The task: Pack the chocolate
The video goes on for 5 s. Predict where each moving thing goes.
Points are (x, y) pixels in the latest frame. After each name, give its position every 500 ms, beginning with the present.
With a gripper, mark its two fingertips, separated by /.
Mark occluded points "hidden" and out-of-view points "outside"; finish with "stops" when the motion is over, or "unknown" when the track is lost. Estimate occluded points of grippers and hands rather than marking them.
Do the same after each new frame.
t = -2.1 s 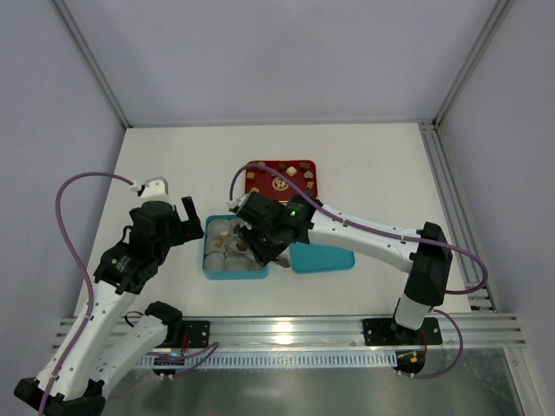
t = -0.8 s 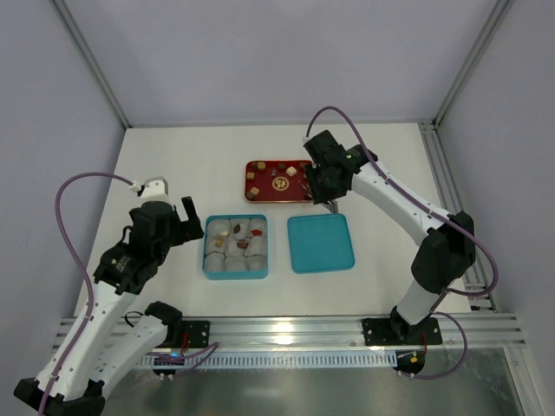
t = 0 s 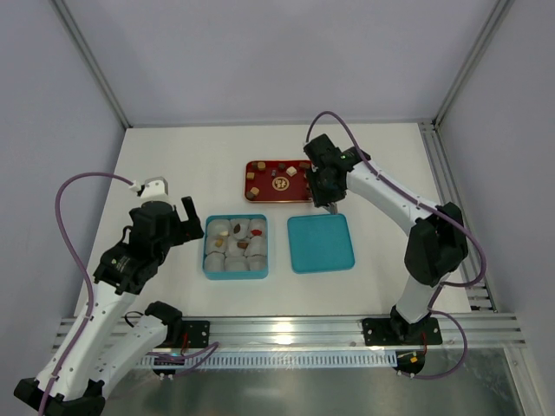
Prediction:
metal tongs: (321, 199) (321, 200) (320, 196) (315, 196) (290, 225) (278, 245) (277, 251) (275, 250) (272, 245) (282, 213) (310, 194)
dark brown chocolate: (309, 192) (309, 192) (307, 187) (299, 186) (266, 213) (251, 233) (252, 240) (253, 243) (255, 249) stops
robot's right gripper: (319, 205)/(329, 202) (319, 206)/(327, 203) (317, 199)/(324, 197) (316, 195)/(323, 193) (285, 222)/(292, 218) (280, 251)/(286, 246) (279, 257)/(285, 251) (277, 258)/(287, 251) (275, 256)/(285, 249) (287, 214)/(297, 209) (314, 192)/(325, 188)

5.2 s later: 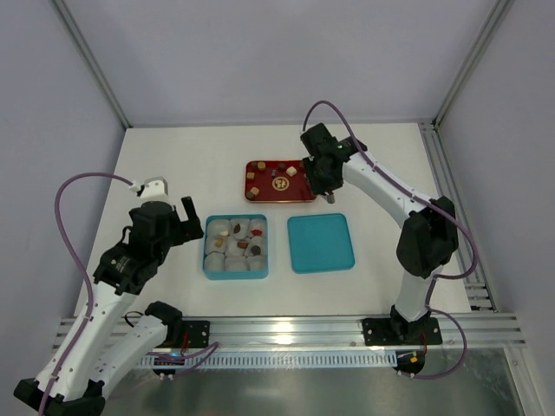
metal tongs: (320, 186) (320, 188) (319, 192) (319, 194) (321, 192) (322, 190) (323, 189) (323, 187) (311, 188) (271, 226) (259, 243)
light tan chocolate: hidden hidden hidden hidden hidden (310, 184) (309, 181) (308, 177) (291, 173) (240, 210) (227, 231)
robot's right gripper: (316, 194)/(327, 191) (317, 195)/(327, 191) (316, 196)/(326, 193) (317, 200)/(326, 197) (317, 198)/(327, 195) (319, 197)/(328, 195) (320, 196)/(327, 194) (320, 193)/(327, 191) (312, 192)/(319, 189) (273, 228)/(280, 223) (255, 260)/(261, 254)

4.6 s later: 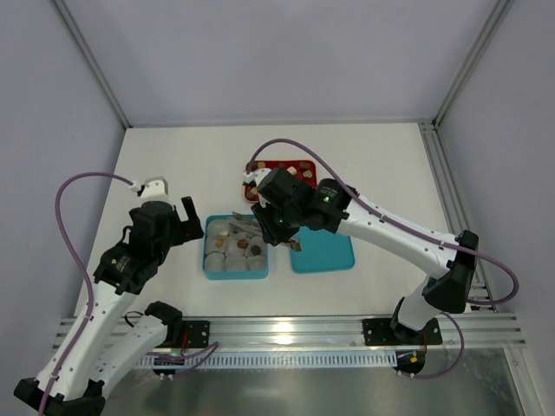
metal tongs: (265, 233) (257, 245) (249, 257) (245, 263) (244, 264) (244, 264) (244, 264) (246, 258) (275, 230) (336, 189) (378, 176)
light tan chocolate: (233, 218) (225, 234) (217, 250) (213, 258) (213, 260) (213, 262) (213, 262) (213, 262) hidden hidden hidden
robot's right gripper: (267, 237)/(273, 233) (253, 262)/(259, 257) (248, 269)/(254, 263) (246, 270)/(252, 265) (245, 271)/(252, 265) (245, 272)/(252, 265) (244, 272)/(252, 265) (245, 268)/(253, 261) (263, 237)/(272, 232) (336, 187)/(345, 187) (377, 181)/(386, 184)

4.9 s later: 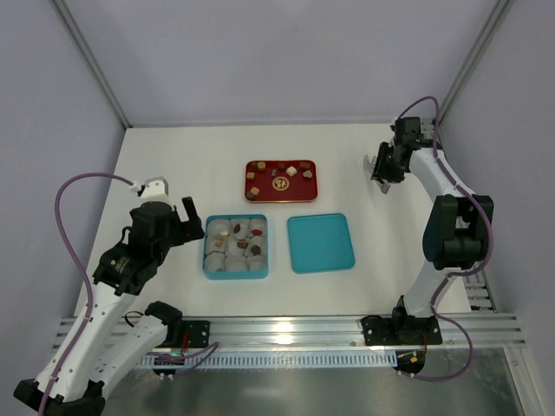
metal tongs: (376, 175) (384, 180) stops
teal lid: (321, 243) (321, 243) (321, 243) (321, 243) (321, 243) (321, 243) (321, 243) (321, 243) (320, 242) (318, 239) (318, 232)
robot's left gripper: (165, 226)/(199, 219) (167, 227)/(200, 220) (167, 227)/(200, 220) (168, 227)/(201, 220) (208, 216)/(235, 215) (274, 224)/(297, 227) (282, 236)/(300, 238) (278, 240)/(297, 241) (278, 239)/(300, 239) (280, 236)/(303, 235) (282, 235)/(304, 234)
robot's right gripper: (372, 179)/(381, 181) (379, 186)/(391, 189) (374, 192)/(392, 196) (373, 192)/(396, 197) (365, 184)/(389, 189) (350, 211)/(371, 215) (348, 220)/(363, 224) (345, 236)/(354, 238) (347, 235)/(348, 235) (347, 236)/(347, 236) (351, 226)/(351, 226)

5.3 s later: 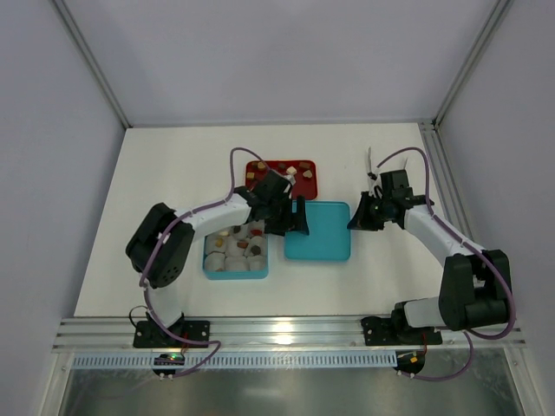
teal lid: (317, 231) (318, 228) (326, 225) (313, 218) (301, 215) (297, 222) (296, 223) (298, 222) (308, 223) (316, 216) (301, 223)
robot's left gripper: (286, 234)/(308, 233) (298, 234)/(307, 232) (310, 228)/(312, 228) (296, 218)/(297, 216) (283, 219)/(284, 217) (278, 227)/(279, 225) (277, 229)/(278, 228) (273, 231)/(281, 218) (259, 208)/(272, 190) (206, 198)/(219, 186) (185, 236)/(190, 232)
robot's right gripper: (349, 226)/(349, 226) (349, 225)/(349, 225) (349, 223)/(354, 224) (328, 220)/(347, 214) (297, 254)/(312, 233) (294, 246)/(303, 226) (292, 240)/(294, 232) (293, 237)/(294, 235) (302, 238)/(303, 236) (314, 224)/(316, 222) (304, 222)/(305, 221)

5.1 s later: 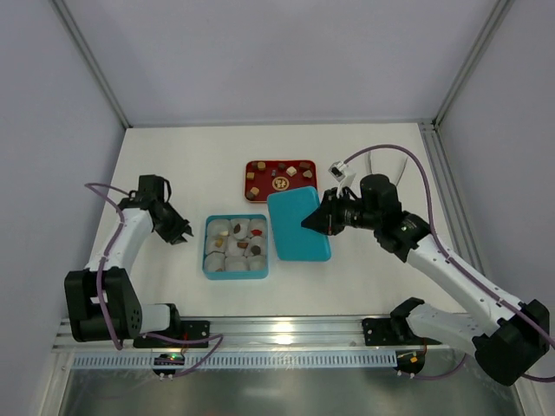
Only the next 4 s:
teal lid: (298, 224) (283, 230) (283, 236) (281, 241) (280, 247) (281, 243) (277, 239) (274, 243) (273, 243)
teal box with paper cups: (236, 247) (236, 247) (251, 249) (260, 250) (264, 250) stops
robot's left gripper: (187, 239)/(191, 235) (199, 246)/(203, 241) (215, 250)/(219, 246) (225, 250)/(229, 246) stops
robot's right gripper: (303, 223)/(304, 222) (293, 223)/(293, 223) (293, 229)/(293, 230) (293, 233)/(293, 234) (293, 238)/(293, 239) (293, 234)/(294, 235) (289, 230)/(289, 231) (285, 234)/(285, 235) (285, 234)/(285, 235)

